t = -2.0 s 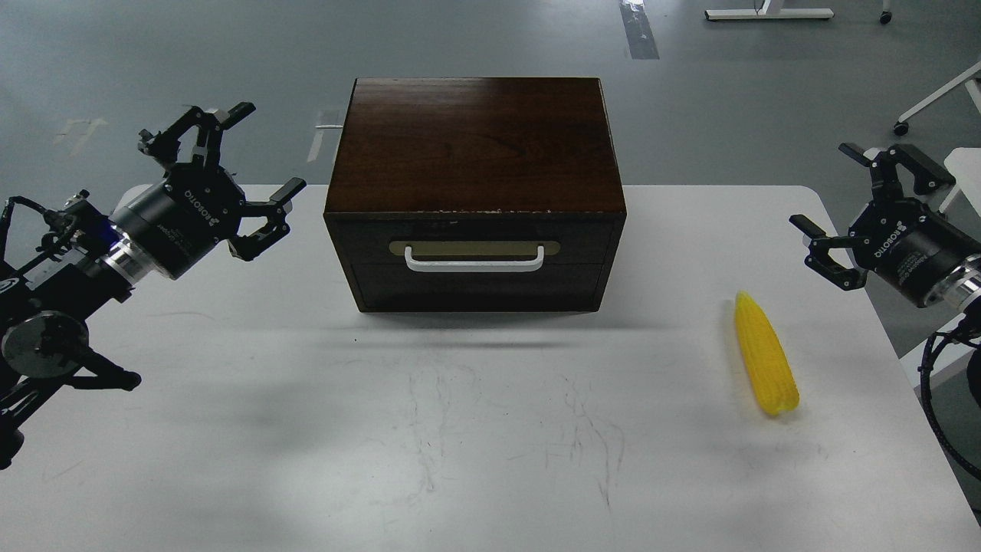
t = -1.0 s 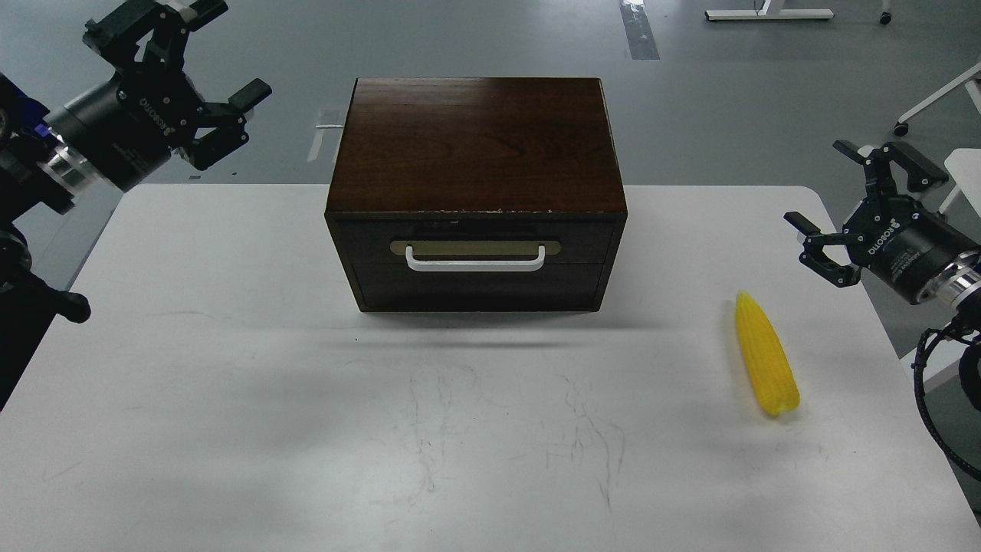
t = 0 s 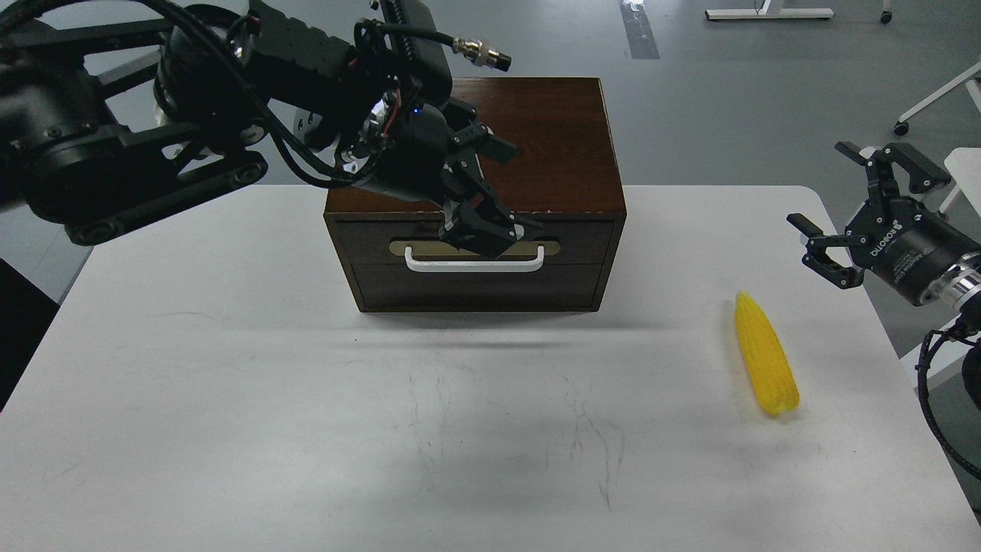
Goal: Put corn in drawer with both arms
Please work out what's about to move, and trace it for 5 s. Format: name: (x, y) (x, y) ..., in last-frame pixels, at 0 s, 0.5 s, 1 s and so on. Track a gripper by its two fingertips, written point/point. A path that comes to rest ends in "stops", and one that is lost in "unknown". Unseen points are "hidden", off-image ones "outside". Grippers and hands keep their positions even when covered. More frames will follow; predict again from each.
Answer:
robot's left gripper: (542, 215)/(515, 144) (514, 275)/(507, 199) (503, 285)/(496, 214) (487, 300)/(482, 230) (474, 300)/(468, 232) (478, 307)/(472, 240) stops

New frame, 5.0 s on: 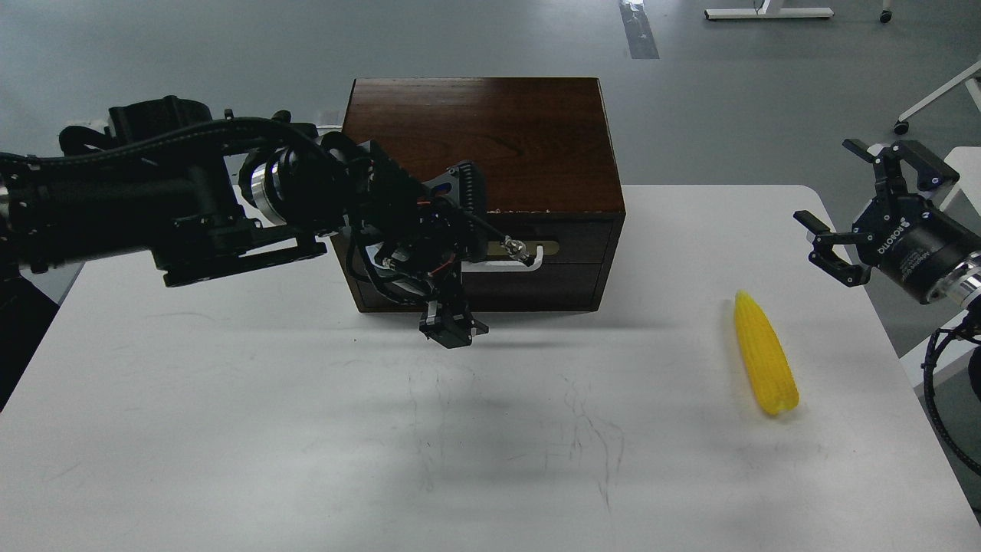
wooden drawer with white handle: (475, 245) (475, 245) (475, 245) (476, 249) (477, 252) (477, 268) (477, 284) stops
robot's left gripper: (478, 315)/(475, 247) (478, 317)/(474, 249) (471, 319)/(468, 252) (475, 319)/(472, 252) (487, 344)/(487, 276) (501, 387)/(510, 314) (502, 420)/(516, 344) (502, 408)/(517, 332) (497, 375)/(508, 295) (599, 263)/(576, 178) outside/(445, 35)

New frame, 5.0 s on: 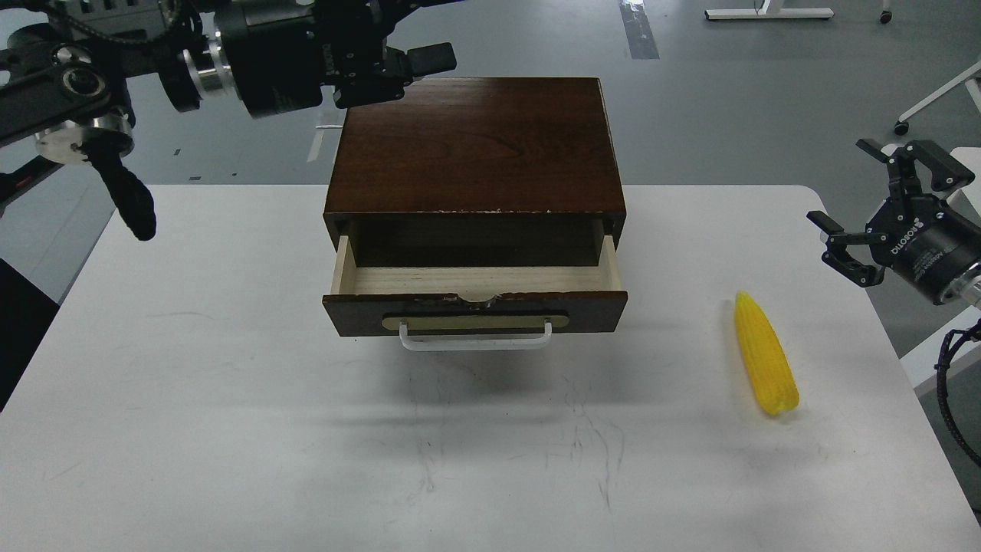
yellow corn cob: (766, 356) (766, 356) (766, 356) (766, 356) (766, 356) (766, 356) (728, 229) (569, 184) (483, 218) (475, 255) (496, 269)
robot's left gripper: outside/(453, 34) outside/(293, 51) (209, 39)/(264, 106) (212, 38)/(268, 105) (213, 37)/(268, 105) (213, 38)/(269, 106) (215, 38)/(270, 106) (214, 36)/(270, 104) (208, 32)/(264, 101) (198, 24)/(257, 94) (190, 19)/(250, 90)
robot's right gripper: (871, 132)/(821, 199) (857, 145)/(815, 212) (826, 217)/(833, 269) (826, 320)/(870, 341) (757, 331)/(796, 344) (769, 358)/(770, 358) (743, 240)/(743, 240) (589, 173)/(589, 173) (505, 219)/(505, 219) (509, 258)/(509, 245) (524, 284)/(526, 241)

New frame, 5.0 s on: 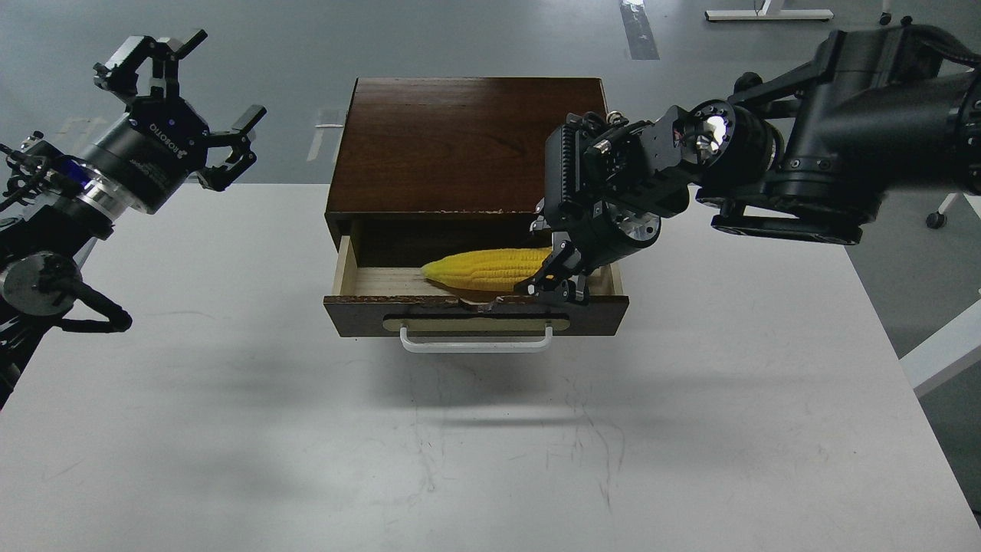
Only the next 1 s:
robot's right gripper: (524, 284)/(526, 241) (516, 274)/(519, 226) (448, 113)/(492, 60)

